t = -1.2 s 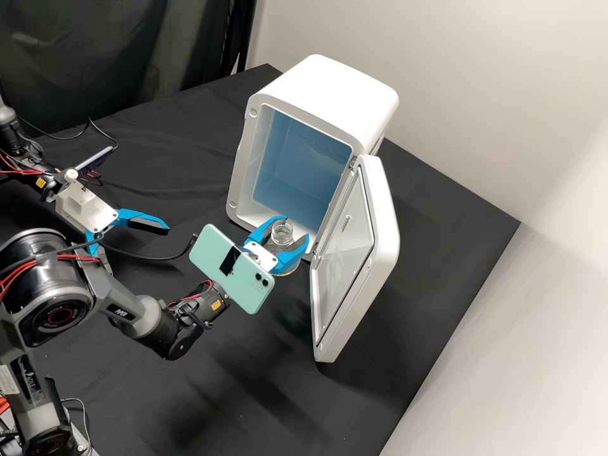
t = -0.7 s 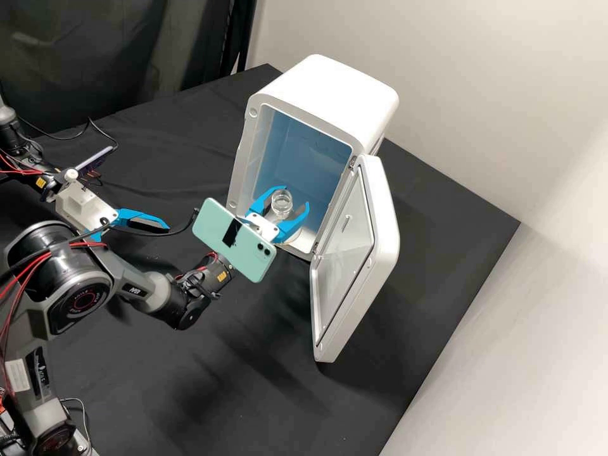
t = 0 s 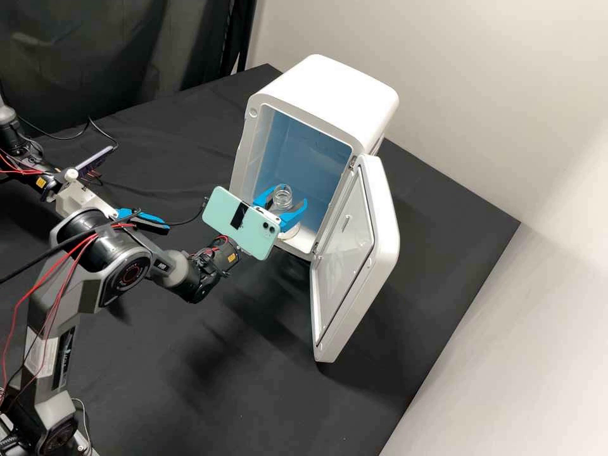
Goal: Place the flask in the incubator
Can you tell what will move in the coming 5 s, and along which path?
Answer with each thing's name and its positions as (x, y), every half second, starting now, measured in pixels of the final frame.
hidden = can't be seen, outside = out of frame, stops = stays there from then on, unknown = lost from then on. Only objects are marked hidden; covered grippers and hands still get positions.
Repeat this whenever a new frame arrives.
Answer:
clear glass flask: (283, 217) (294, 206) (301, 192) (308, 184) (314, 174) (315, 167) (314, 165) (307, 170) (298, 179) (294, 187) (294, 196)
robot's right gripper: (297, 218) (307, 205) (314, 187) (324, 182) (330, 173) (328, 167) (328, 166) (318, 167) (312, 181) (309, 190) (308, 198)

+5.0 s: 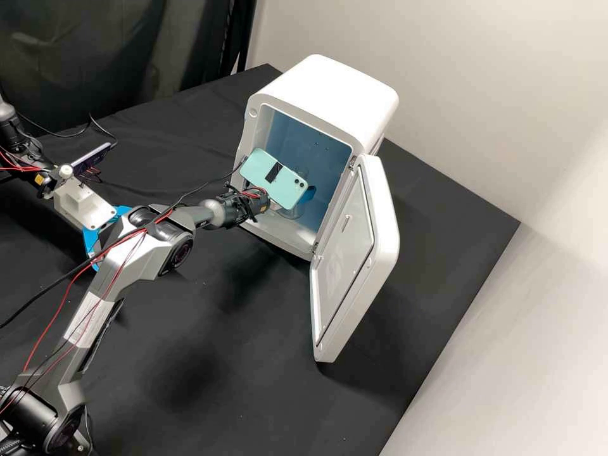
robot's right gripper: (308, 198) (308, 198) (309, 199) (308, 199) (308, 201) (308, 201) (307, 198) (306, 198) (306, 199) (306, 199) (304, 210)

